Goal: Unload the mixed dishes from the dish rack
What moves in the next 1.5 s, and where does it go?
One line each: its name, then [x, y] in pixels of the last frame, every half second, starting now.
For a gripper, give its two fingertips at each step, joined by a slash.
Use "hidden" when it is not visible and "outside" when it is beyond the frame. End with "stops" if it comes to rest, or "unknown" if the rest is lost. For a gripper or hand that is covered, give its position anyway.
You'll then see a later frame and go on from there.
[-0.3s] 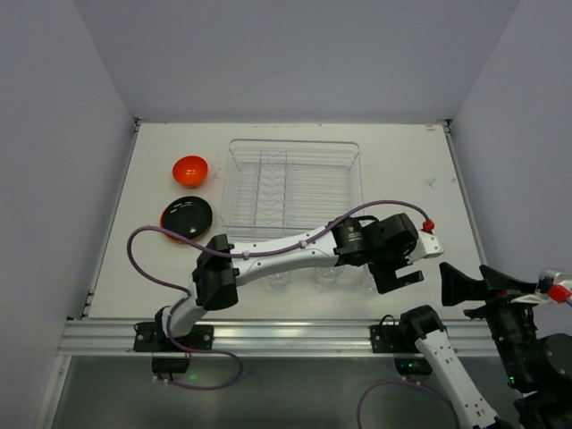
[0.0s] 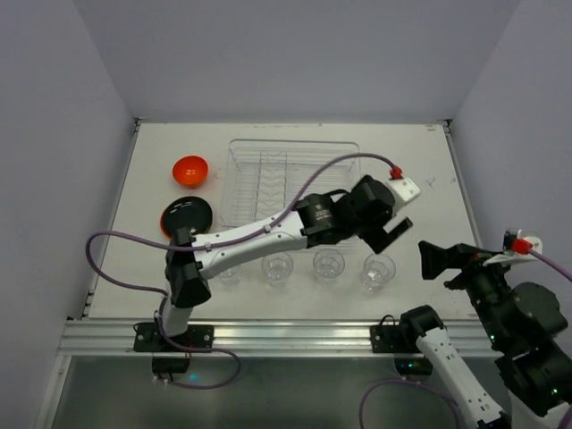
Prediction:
robot's left gripper: [362, 206]/[387, 233] [168, 174]/[207, 166] [135, 219]/[174, 209] [113, 220]/[150, 204]
robot's right gripper: [422, 242]/[458, 244] [419, 233]/[457, 237] [448, 255]/[488, 258] [436, 248]/[475, 251]

